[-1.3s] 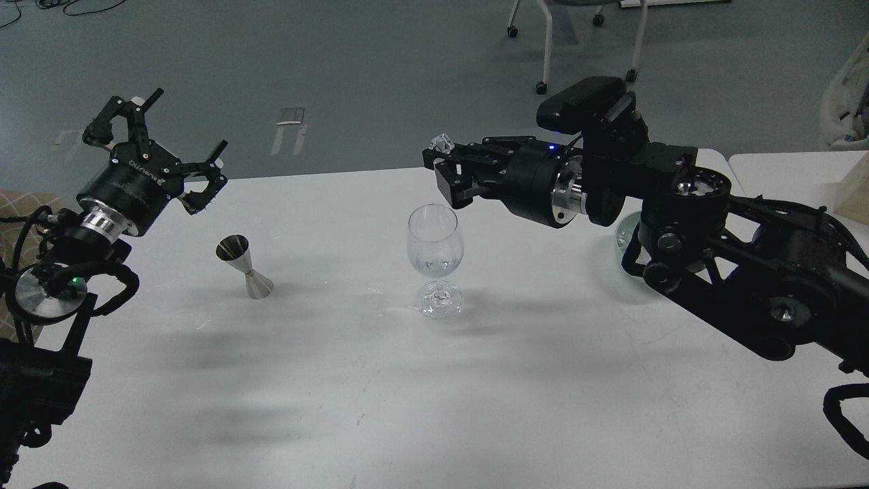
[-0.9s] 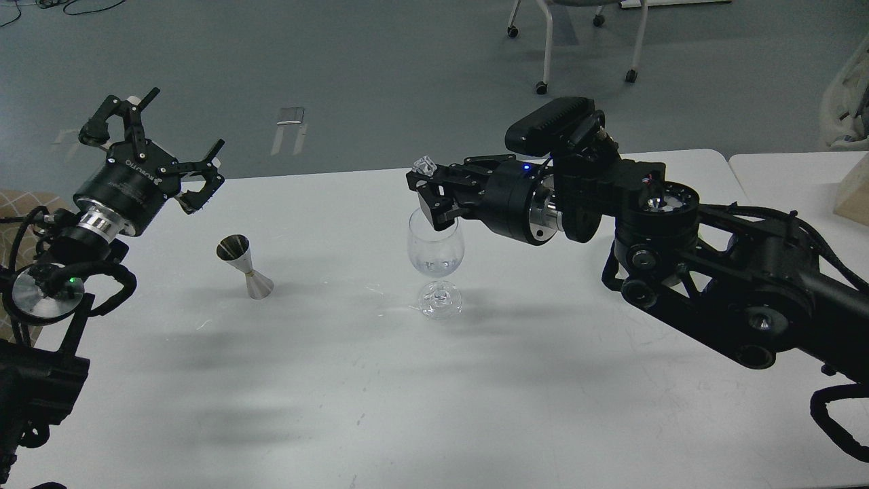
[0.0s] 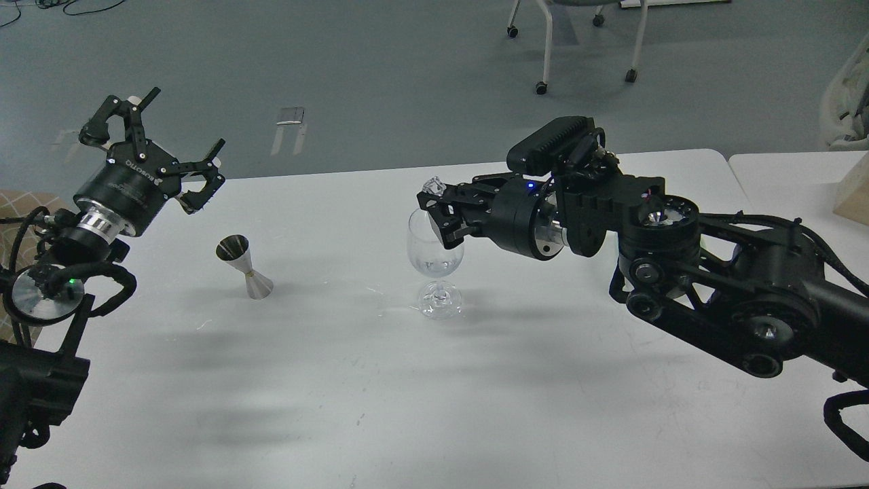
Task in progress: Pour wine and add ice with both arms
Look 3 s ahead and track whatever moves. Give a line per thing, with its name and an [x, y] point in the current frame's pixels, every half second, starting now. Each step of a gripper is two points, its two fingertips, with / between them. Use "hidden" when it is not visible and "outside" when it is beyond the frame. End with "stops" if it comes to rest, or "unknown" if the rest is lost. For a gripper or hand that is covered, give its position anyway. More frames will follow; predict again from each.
clear ice cube: [434, 187] [434, 226] [434, 258] stops
robot's left gripper: [157, 92]/[217, 138] [157, 92]/[217, 138] [159, 93]/[218, 140] [159, 96]/[218, 141] [122, 47]/[189, 96] [139, 24]/[207, 72] [145, 30]/[212, 77]
robot's right gripper: [420, 206]/[433, 198] [414, 211]/[444, 192] [404, 107]/[462, 90] outside/[541, 8] outside outside outside

